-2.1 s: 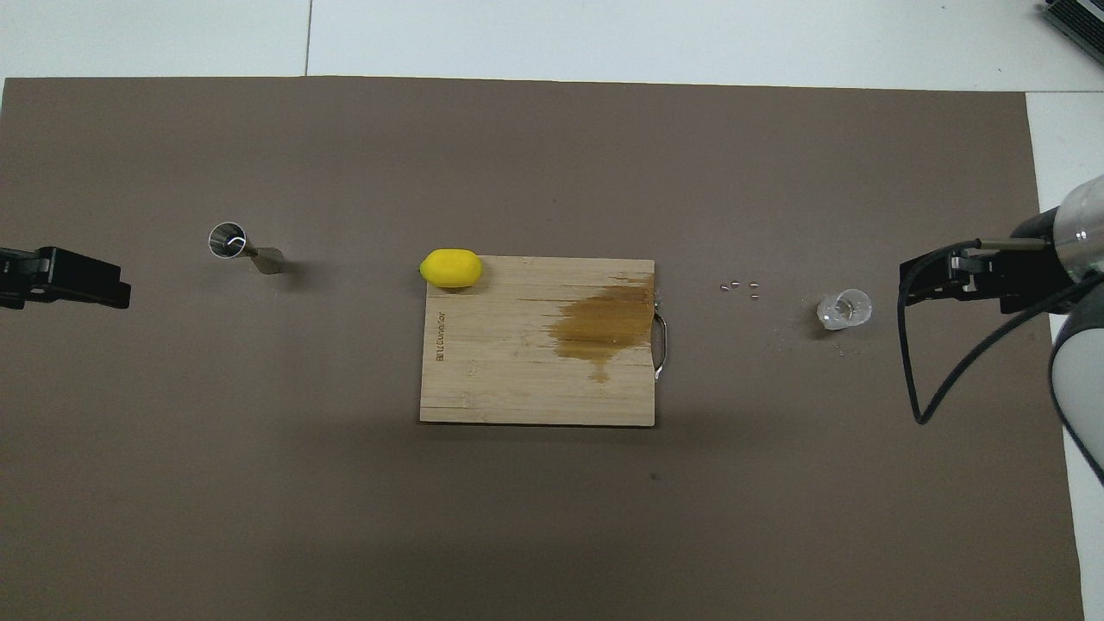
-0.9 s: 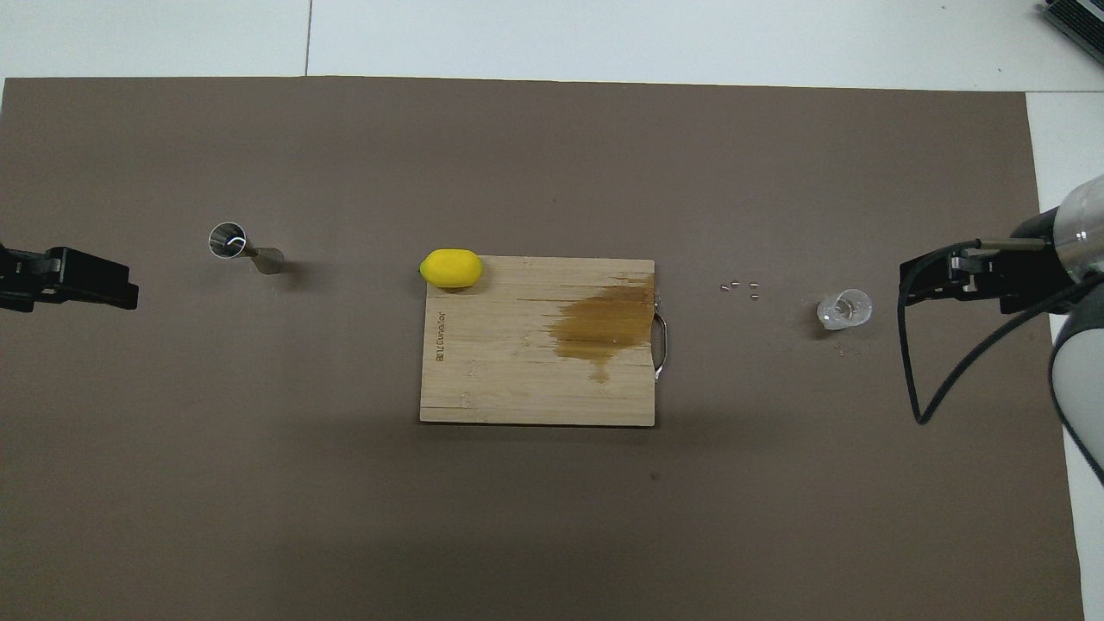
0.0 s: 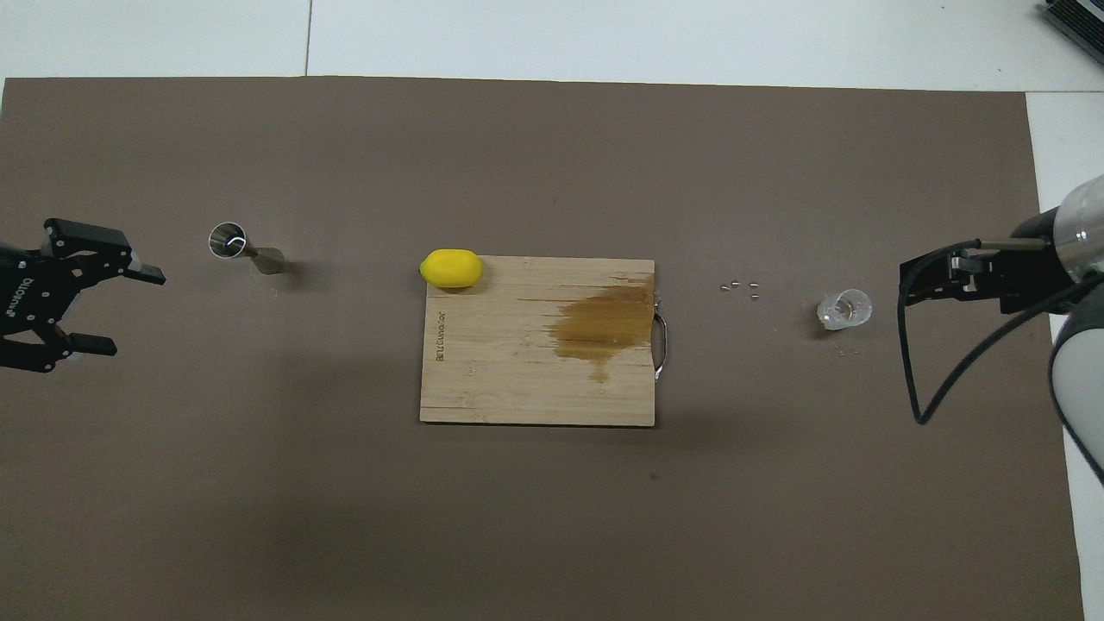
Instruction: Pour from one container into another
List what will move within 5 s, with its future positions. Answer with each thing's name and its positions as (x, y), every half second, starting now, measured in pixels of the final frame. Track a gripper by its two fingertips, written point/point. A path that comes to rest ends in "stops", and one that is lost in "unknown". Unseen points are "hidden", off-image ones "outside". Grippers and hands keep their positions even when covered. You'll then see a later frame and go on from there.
metal jigger: (245, 248) (245, 248) (245, 248) (245, 248) (245, 248) (245, 248) (246, 248) (259, 244) (353, 217) (472, 237) (575, 277)
robot's left gripper: (156, 278)/(110, 343) (126, 227)/(146, 305) (111, 232)/(163, 285) (159, 241)/(209, 280) (188, 236)/(236, 266) (200, 224)/(246, 249) (206, 223)/(245, 243) (223, 221)/(251, 236) (328, 191)/(354, 216) (481, 217)/(507, 247) (562, 254)/(584, 285)
robot's right gripper: (1005, 303)/(910, 295) (1005, 303)/(910, 295) (1005, 303)/(910, 295) (1005, 303)/(910, 295) (1005, 303)/(910, 295) (1005, 303)/(910, 295) (1005, 303)/(910, 295) (1005, 303)/(910, 295) (1005, 303)/(910, 295) (1008, 309)/(912, 302) (1027, 316)/(928, 307)

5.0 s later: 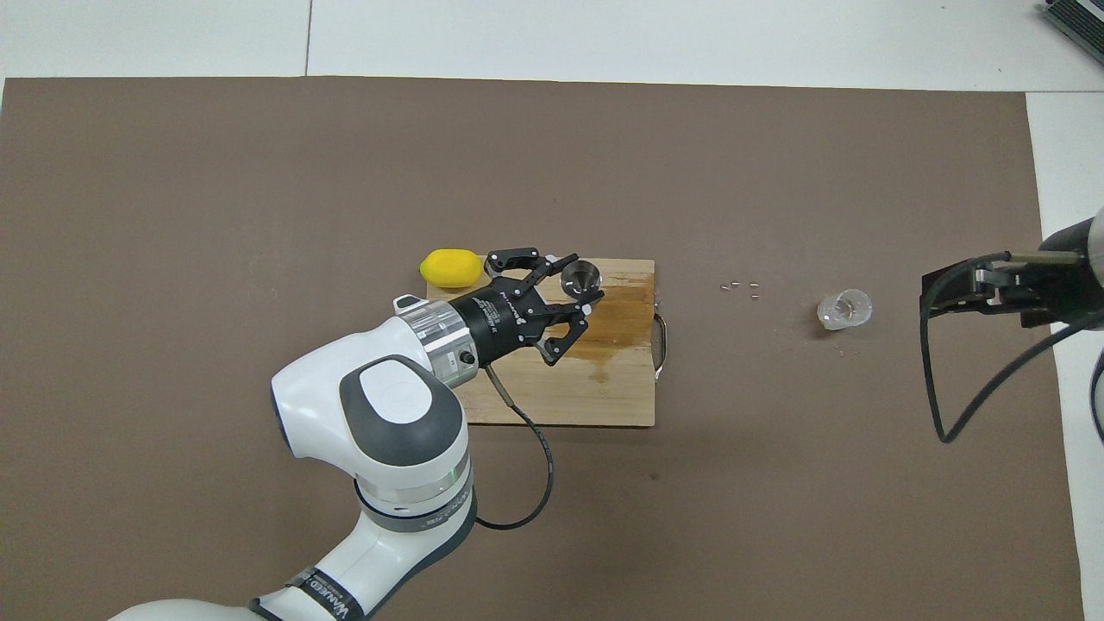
metal jigger: (581, 279) (621, 297) (618, 305) (616, 305) (607, 309) stops
robot's left gripper: (567, 255)/(589, 286) (617, 277)/(638, 308) (613, 283)/(633, 313) (610, 283)/(629, 314) (597, 270)/(627, 327) (604, 261)/(634, 325) (537, 182)/(568, 256) (340, 95)/(372, 172) (207, 71)/(225, 153) (179, 153)/(128, 213) (128, 254)/(39, 271)
robot's right gripper: (1028, 316)/(929, 307) (1015, 290)/(931, 273) (999, 279)/(930, 237) (967, 291)/(922, 232) (930, 297)/(908, 233) (911, 320)/(897, 259) (877, 340)/(865, 282) (860, 347)/(851, 292) (844, 344)/(839, 290) (838, 332)/(836, 300) (838, 310)/(838, 277)

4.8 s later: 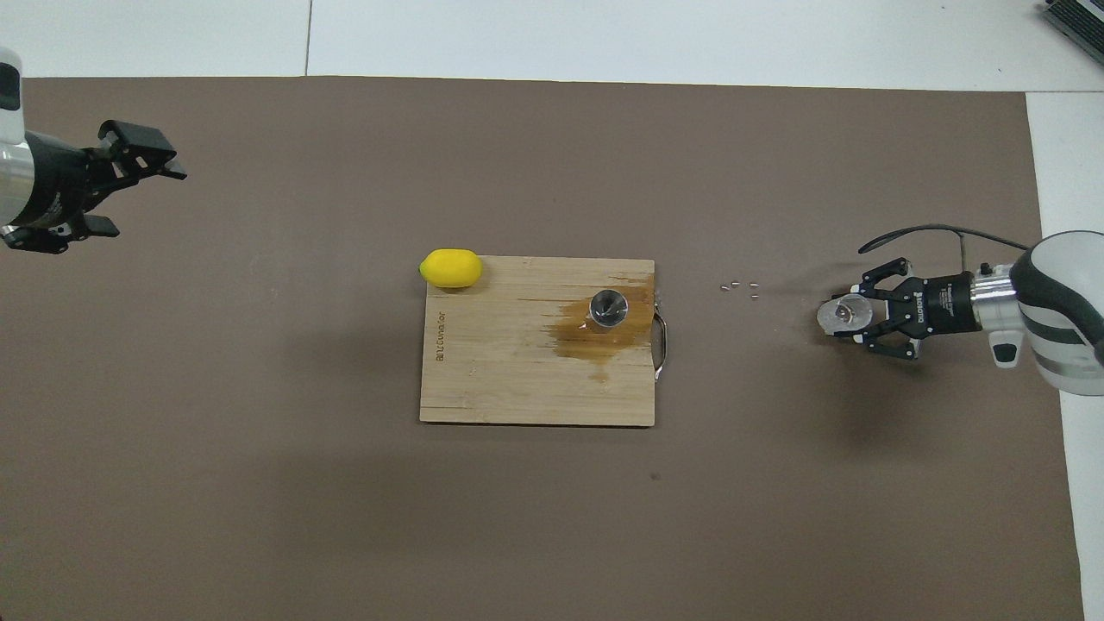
small clear glass: (844, 314) (826, 283) (773, 271) (700, 273) (663, 281) (657, 285) (639, 293) hidden hidden (619, 288) (627, 284)
robot's left gripper: (151, 219)/(69, 251) (118, 289)/(24, 300) (86, 295)/outside (96, 306)/outside (108, 309)/(9, 309) (101, 310)/(2, 311) (105, 310)/(6, 311) (107, 312)/(7, 312) (106, 329)/(7, 331) stops
robot's right gripper: (844, 322)/(843, 291) (805, 298)/(806, 263) (757, 294)/(757, 257) (708, 296)/(707, 257) (681, 298)/(678, 260) (675, 301)/(668, 263) (667, 304)/(655, 268) (659, 304)/(642, 270) (658, 303)/(640, 270) (642, 305)/(633, 268) (641, 307)/(637, 269)

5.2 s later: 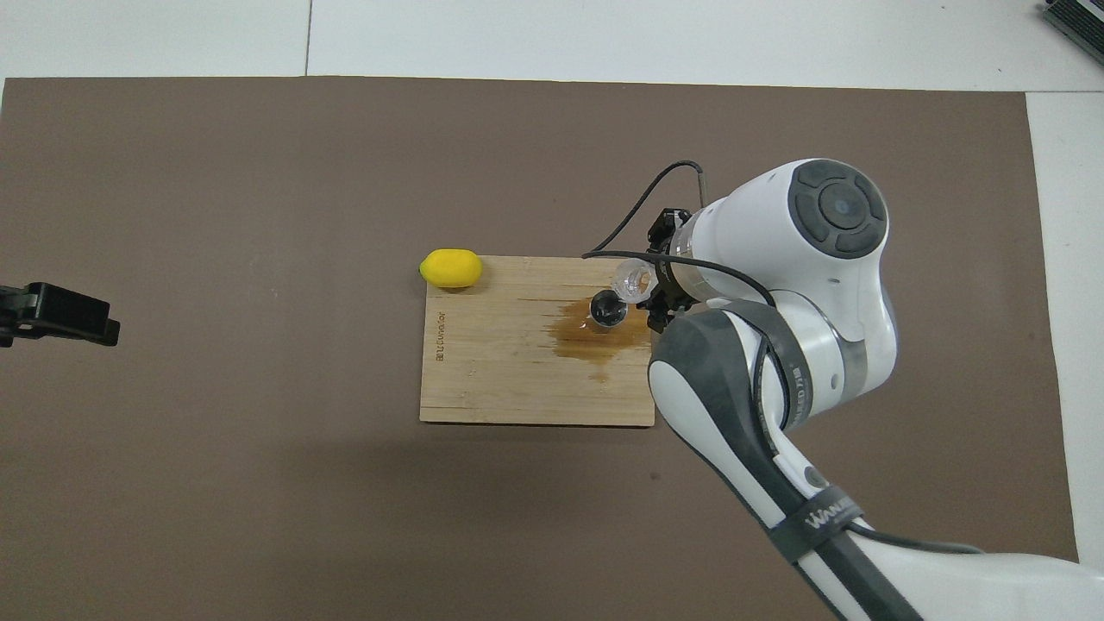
small clear glass: (635, 279) (676, 262) (738, 260) (791, 272) (830, 298) (856, 319) stops
robot's left gripper: (105, 333)/(7, 335) (106, 333)/(7, 335) (106, 333)/(7, 336) (106, 334)/(7, 336) (106, 334)/(7, 336) (106, 334)/(7, 336) (106, 334)/(7, 336) (106, 334)/(7, 336) (107, 307)/(7, 309) stops
robot's right gripper: (646, 303)/(646, 265) (687, 287)/(693, 252) (735, 283)/(743, 250) (787, 296)/(791, 263) (830, 322)/(829, 289) (852, 338)/(850, 306) (866, 342)/(861, 284) (911, 337)/(892, 275) (895, 318)/(835, 296) (930, 280)/(851, 271) (1005, 274)/(907, 264)

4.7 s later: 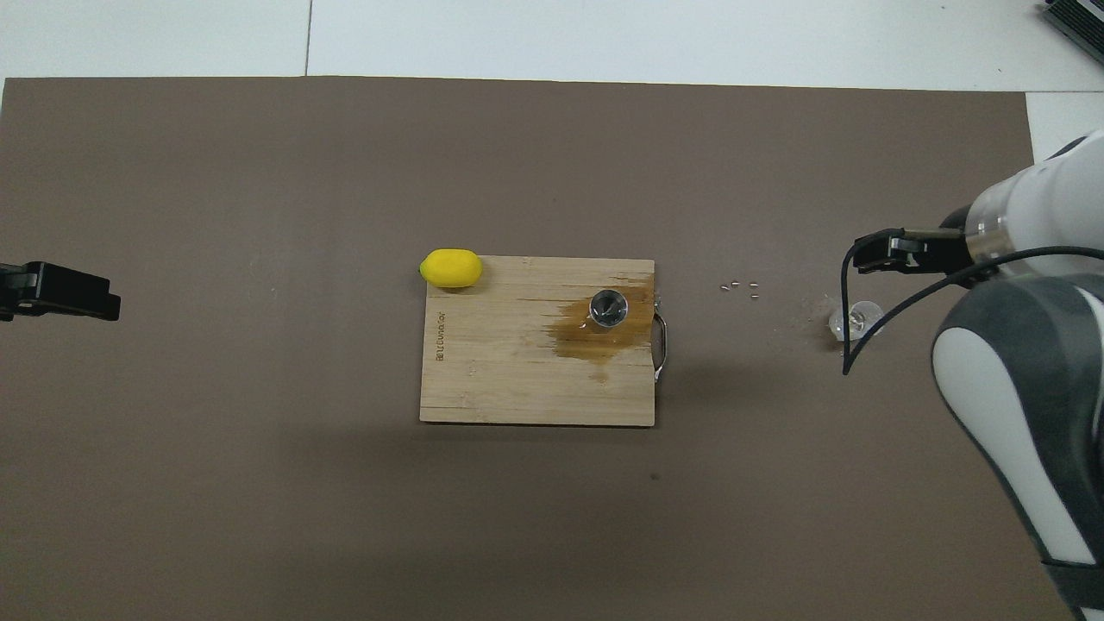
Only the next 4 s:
robot's right gripper: (982, 264)/(890, 254) (997, 286)/(900, 275) (991, 293)/(895, 283) (998, 302)/(900, 292) (1005, 294)/(906, 286) (1016, 296)/(916, 287) (1020, 306)/(923, 294) stops

